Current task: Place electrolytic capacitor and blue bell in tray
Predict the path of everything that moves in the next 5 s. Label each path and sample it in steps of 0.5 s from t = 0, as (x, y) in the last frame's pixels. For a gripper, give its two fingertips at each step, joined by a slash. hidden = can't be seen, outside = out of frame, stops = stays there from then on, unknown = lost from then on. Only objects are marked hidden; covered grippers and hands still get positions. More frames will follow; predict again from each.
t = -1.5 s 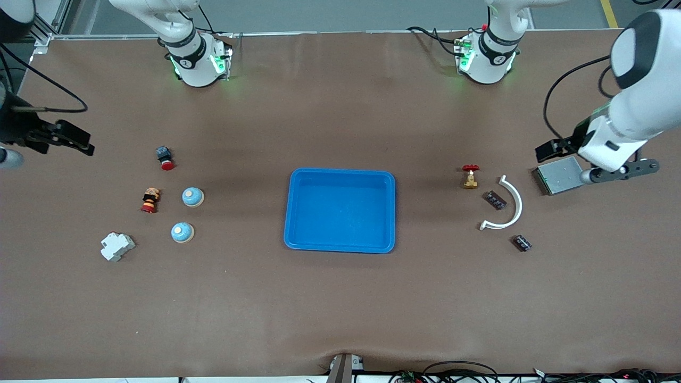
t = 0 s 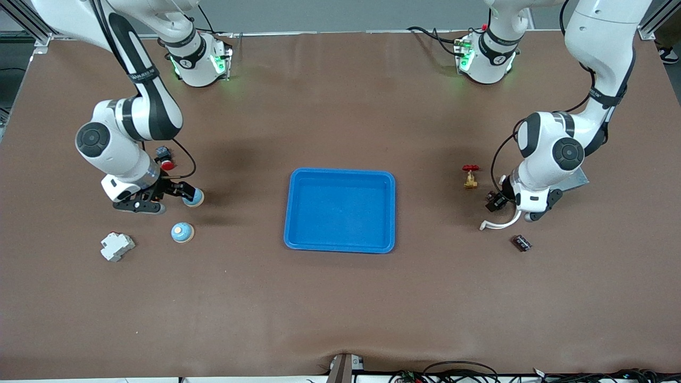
blue bell: (193, 197) (193, 197) (193, 197) (193, 197) (197, 195) (221, 190) (260, 183) (294, 184) (313, 189) stops
black electrolytic capacitor: (495, 200) (496, 202) (486, 200) (447, 193) (398, 192) (372, 199) stops
robot's left gripper: (489, 208)/(502, 195) (490, 205)/(496, 200) (487, 207)/(493, 201) (444, 198)/(449, 191) (387, 191)/(391, 184) (369, 203)/(372, 195) (365, 210)/(370, 197) (395, 228)/(404, 200) (446, 239)/(458, 211) (495, 247)/(509, 220) (512, 257)/(527, 232)
robot's right gripper: (163, 197)/(191, 199) (175, 202)/(202, 204) (179, 202)/(205, 202) (177, 200)/(204, 200) (182, 201)/(200, 201) (210, 192)/(228, 194) (251, 182)/(269, 187) (286, 180)/(303, 188) (306, 186)/(322, 194) (310, 188)/(325, 196) (301, 187)/(325, 200)

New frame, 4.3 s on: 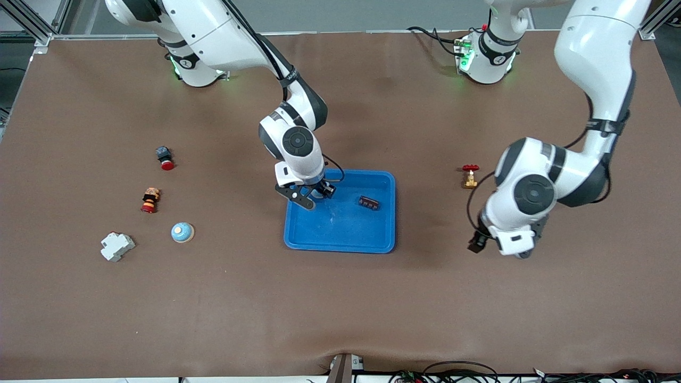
blue bell: (182, 232) (182, 232) (182, 232) (182, 232) hidden (182, 232) (182, 232) (182, 232) (182, 232) (183, 232) (208, 228)
black electrolytic capacitor: hidden hidden (521, 243) (521, 243) (521, 243) (517, 246) (487, 241) (437, 235) (393, 228) (372, 226) (371, 226)
robot's left gripper: (475, 243)/(488, 216) (503, 253)/(517, 227) (519, 259)/(534, 236) (519, 260)/(534, 240) (518, 253)/(527, 242) (514, 252)/(520, 244) (486, 248)/(490, 238) (437, 241)/(441, 231) (393, 232)/(396, 222) (372, 232)/(374, 222) (368, 234)/(371, 221)
robot's right gripper: (310, 186)/(326, 195) (307, 188)/(325, 198) (294, 187)/(320, 199) (243, 212)/(274, 218) (194, 227)/(225, 227) (169, 233)/(199, 230) (164, 236)/(194, 233) (164, 238)/(192, 233) (163, 240)/(191, 235) (171, 238)/(193, 235) (189, 232)/(208, 231)

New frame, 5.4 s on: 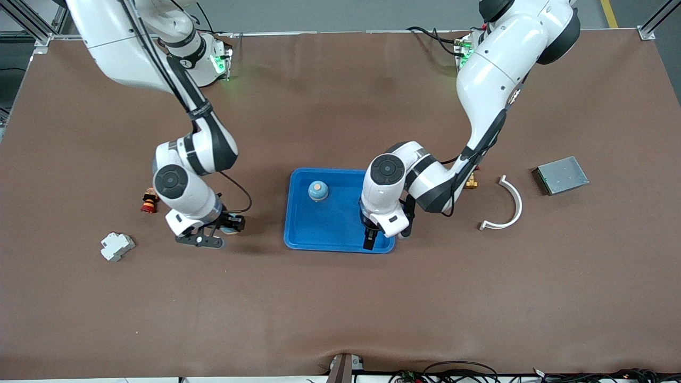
blue bell: (229, 224) (269, 218) (303, 212) (311, 216) stops
robot's left gripper: (368, 244)/(374, 218) (396, 253)/(404, 224) (444, 251)/(456, 221) (489, 239)/(509, 210) (559, 207)/(592, 185) (593, 192)/(633, 177) (612, 169)/(658, 160) (598, 146)/(646, 138) (606, 132)/(655, 125) (606, 126)/(655, 119) (607, 123)/(655, 116)
robot's right gripper: (220, 227)/(239, 229) (261, 217)/(278, 223) (295, 210)/(311, 217) (307, 214)/(323, 222) (305, 217)/(321, 225) (302, 216)/(326, 227) (294, 214)/(321, 224) (237, 229)/(268, 236) (176, 234)/(209, 234) (121, 227)/(156, 224) (82, 196)/(122, 194)

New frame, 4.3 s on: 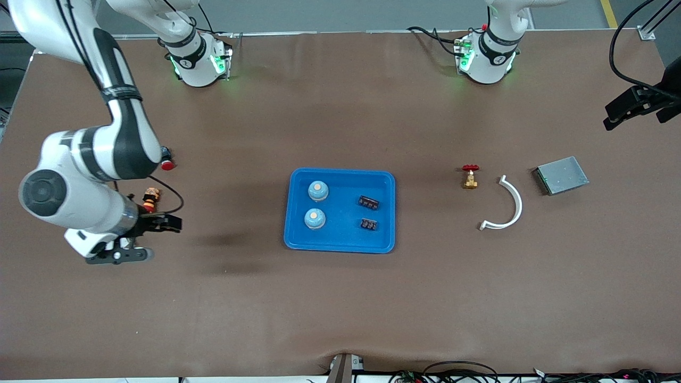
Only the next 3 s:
robot's left gripper: (607, 127)/(656, 120) (606, 124)/(655, 117) (607, 124)/(655, 116) (607, 124)/(655, 117) (607, 124)/(655, 116) (603, 124)/(651, 117) (587, 121)/(636, 116)
robot's right gripper: (142, 232)/(177, 229) (101, 214)/(139, 211) (63, 182)/(105, 180) (35, 165)/(78, 166) (20, 156)/(65, 157) (13, 153)/(59, 155) (15, 149)/(61, 151)

